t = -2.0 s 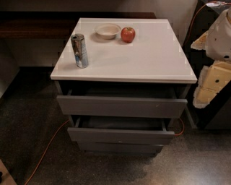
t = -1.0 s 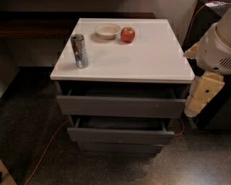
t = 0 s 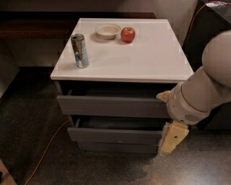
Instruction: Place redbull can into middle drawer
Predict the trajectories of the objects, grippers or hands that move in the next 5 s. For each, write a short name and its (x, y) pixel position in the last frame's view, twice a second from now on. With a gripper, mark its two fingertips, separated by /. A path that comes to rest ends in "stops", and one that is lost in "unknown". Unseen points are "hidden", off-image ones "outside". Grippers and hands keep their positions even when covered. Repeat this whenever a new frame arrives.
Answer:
robot gripper: (157, 96)/(163, 154) (152, 104)/(155, 158) (147, 111)/(147, 161) (142, 117)/(141, 163) (141, 119)/(140, 163) (139, 121)/(139, 163) (137, 123)/(138, 163) (135, 124)/(137, 162) (134, 123)/(136, 159) (135, 121)/(135, 155) (134, 119)/(134, 151)

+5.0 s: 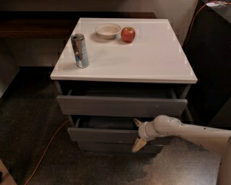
grey middle drawer: (121, 130) (121, 131) (121, 132) (121, 135) (121, 137) (121, 138) (121, 139) (120, 140) stops
robot gripper: (134, 119)/(134, 151) (132, 125)/(131, 146) (131, 130)/(130, 144) (131, 135)/(130, 146) (130, 141)/(130, 151) (131, 142)/(130, 152) (130, 144)/(130, 155) (130, 146)/(129, 157) (130, 148)/(129, 159) stops

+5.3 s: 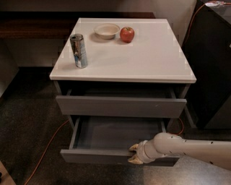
grey middle drawer: (120, 142) (120, 142) (120, 142) (120, 142) (120, 142) (120, 142) (120, 143) (120, 145) (120, 148) (120, 150) (120, 152)
robot gripper: (129, 150)/(129, 160) (129, 150)/(129, 160) (129, 150)/(129, 160) (129, 150)/(129, 160) (129, 150)/(128, 161) (129, 147)/(128, 166) (130, 148)/(128, 174) (131, 154)/(127, 178) (130, 160)/(128, 177) (129, 166)/(128, 178) (127, 171)/(127, 181)

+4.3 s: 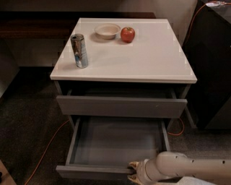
robot gripper: (129, 164)/(128, 177) (128, 169)/(127, 180) (128, 168)/(127, 183) (127, 160)/(128, 184) (123, 150)/(128, 184) (119, 142)/(126, 184) (116, 138)/(123, 184) (114, 136)/(121, 184) (111, 132)/(121, 181) (105, 116)/(114, 164) (99, 102)/(102, 151)

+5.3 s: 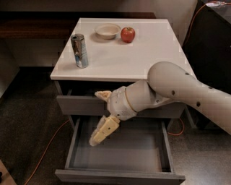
silver and blue Red Bull can: (80, 51) (80, 51) (80, 51) (80, 51) (80, 51) (80, 51) (80, 51) (80, 51) (80, 51) (78, 51) (73, 53)
robot gripper: (96, 94)/(92, 144) (98, 84)/(86, 134) (99, 80)/(84, 129) (99, 73)/(81, 119) (97, 60)/(75, 99) (94, 49)/(70, 83) (90, 36)/(67, 69) (89, 33)/(68, 59) (86, 32)/(66, 54) (76, 39)/(67, 50) (68, 43)/(64, 51)

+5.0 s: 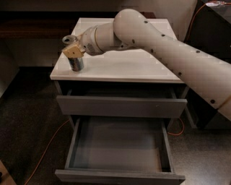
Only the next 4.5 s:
silver and blue Red Bull can: (73, 53) (71, 62) (69, 71) (74, 87) (83, 98) (93, 108) (103, 117) (114, 121) (115, 126) (116, 132)
robot gripper: (68, 43)/(64, 51) (65, 51)/(61, 61) (62, 59)/(58, 70) (67, 75)/(63, 86) (76, 87)/(72, 98) (87, 96)/(83, 108) (99, 106)/(95, 117) (109, 111)/(106, 122) (110, 115)/(107, 126) (112, 122)/(109, 133)

